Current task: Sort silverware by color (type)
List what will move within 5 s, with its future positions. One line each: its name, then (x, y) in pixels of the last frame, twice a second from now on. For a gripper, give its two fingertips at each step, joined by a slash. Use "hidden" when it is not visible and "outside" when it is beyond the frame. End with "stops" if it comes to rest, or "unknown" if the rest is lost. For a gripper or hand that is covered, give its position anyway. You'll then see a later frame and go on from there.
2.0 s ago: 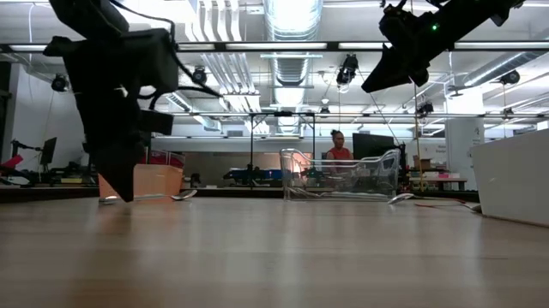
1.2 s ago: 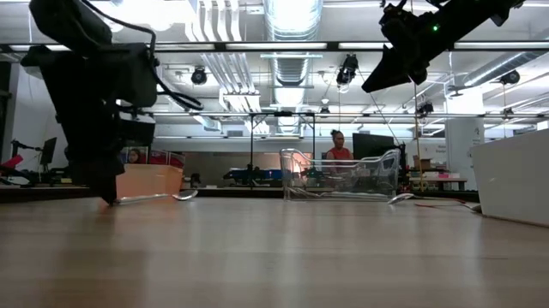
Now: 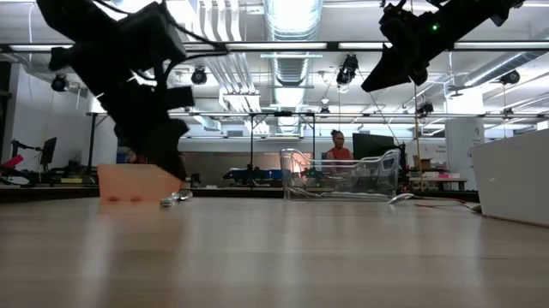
silver spoon: (176, 198) (176, 198) (176, 198) (176, 198) (178, 198) (191, 194) (224, 154) (251, 90) (253, 69) (252, 65) (251, 61)
robot's left gripper: (179, 176)/(182, 178) (187, 122)/(188, 122) (170, 135)/(177, 131) (160, 172)/(174, 171) (161, 200)/(181, 202) (171, 205)/(176, 205) (190, 170)/(193, 171) (236, 88)/(238, 89) (218, 72)/(220, 72) (224, 72)/(226, 73) (232, 71)/(234, 71)
robot's right gripper: (362, 89)/(363, 90) (347, 79)/(350, 82) (353, 90)/(355, 92) (353, 89)/(355, 91) (353, 89)/(354, 91) (353, 89)/(354, 91) (352, 87)/(353, 89) (329, 83)/(331, 86) (282, 43)/(283, 49) (258, 36)/(264, 58) (253, 39)/(259, 53)

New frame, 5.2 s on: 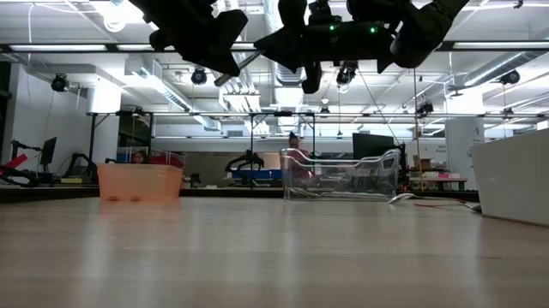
silver spoon: (250, 59) (310, 76) (355, 89) (370, 92) (372, 92) (374, 92) (375, 93) (351, 103) (331, 100) (318, 87) (321, 86)
robot's left gripper: (233, 72)/(235, 72) (237, 75)/(243, 75) (282, 39)/(285, 30) (293, 41)/(297, 35) (331, 55)/(337, 51) (331, 61)/(332, 60) (327, 66)/(327, 66) (306, 89)/(306, 89) (262, 83)/(262, 83) (262, 71)/(262, 71) (274, 84)/(274, 84)
robot's right gripper: (255, 47)/(256, 49) (277, 85)/(277, 86) (355, 97)/(355, 97) (363, 102)/(363, 102) (367, 101)/(367, 101) (366, 101)/(366, 101) (366, 100)/(363, 102) (355, 101)/(353, 102) (335, 65)/(336, 65) (347, 92)/(349, 85) (344, 87)/(345, 80)

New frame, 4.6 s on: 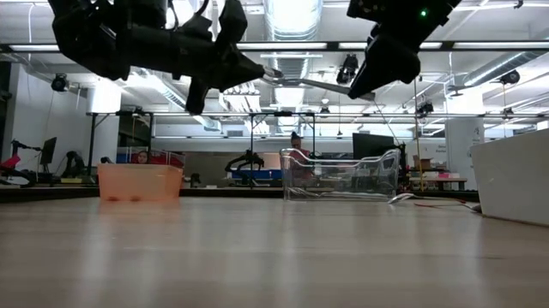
silver spoon: (316, 85) (323, 86) (330, 88) (334, 85) (335, 80) (335, 77) (338, 76) (342, 77) (347, 78) (348, 106) (346, 146)
robot's left gripper: (262, 73)/(262, 73) (278, 82)/(278, 82) (279, 81)/(279, 81) (281, 76)/(281, 76) (282, 72)/(282, 72) (282, 68)/(282, 68) (282, 69)/(282, 69) (278, 73)/(283, 66) (251, 78)/(262, 64) (227, 84)/(237, 70) (226, 85)/(236, 71)
robot's right gripper: (350, 96)/(352, 89) (339, 82)/(341, 75) (325, 67)/(326, 60) (322, 74)/(322, 66) (320, 81)/(321, 76) (321, 84)/(322, 79) (319, 85)/(319, 85) (322, 85)/(322, 85) (319, 73)/(319, 73) (317, 114)/(317, 114) (333, 156)/(333, 156)

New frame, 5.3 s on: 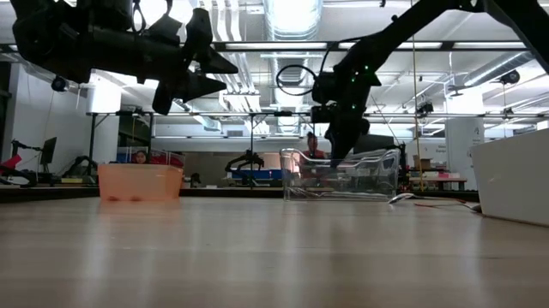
silver spoon: (343, 160) (337, 161) (334, 163) (333, 171) (335, 179) (336, 187) (336, 192) stops
robot's left gripper: (226, 85)/(236, 71) (226, 85)/(236, 72) (226, 86)/(236, 73) (226, 87)/(236, 74) (226, 87)/(236, 73) (226, 87)/(236, 73) (226, 87)/(236, 73) (226, 85)/(235, 71) (209, 40)/(218, 30) (197, 28)/(206, 20) (197, 29)/(206, 21)
robot's right gripper: (332, 167)/(332, 167) (328, 169)/(328, 169) (318, 166)/(318, 167) (321, 177)/(321, 177) (323, 184)/(323, 184) (326, 190)/(326, 190) (325, 189)/(325, 190) (319, 181)/(319, 181) (325, 181)/(326, 181) (330, 184)/(330, 184) (329, 188)/(330, 187)

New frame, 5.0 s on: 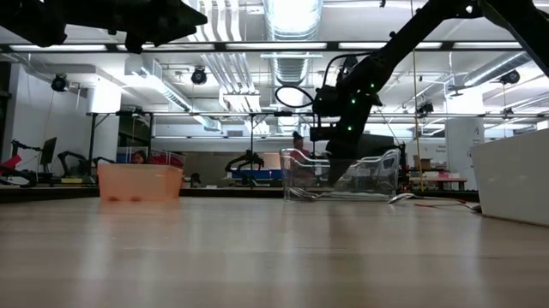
robot's right gripper: (329, 188)/(330, 187) (328, 194)/(328, 194) (329, 186)/(330, 186) (341, 190)/(341, 190) (337, 185)/(337, 186) (327, 181)/(328, 180) (329, 190)/(329, 189) (331, 191)/(332, 191) (330, 178)/(336, 179) (334, 184)/(345, 185) (327, 187)/(340, 188)

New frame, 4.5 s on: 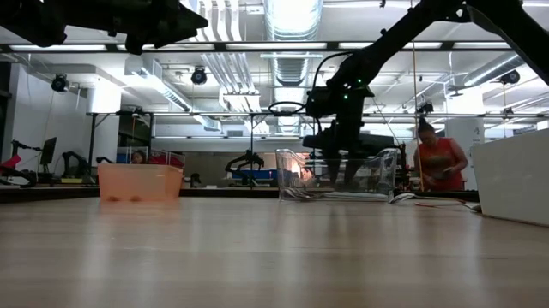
robot's right gripper: (334, 184)/(345, 185) (327, 187)/(340, 188) (328, 193)/(339, 193) (329, 195)/(337, 195) (333, 195)/(336, 195) (327, 194)/(333, 194) (320, 188)/(329, 188) (323, 200)/(329, 201) (324, 195)/(325, 195) (327, 193)/(328, 193) (323, 187)/(323, 187)

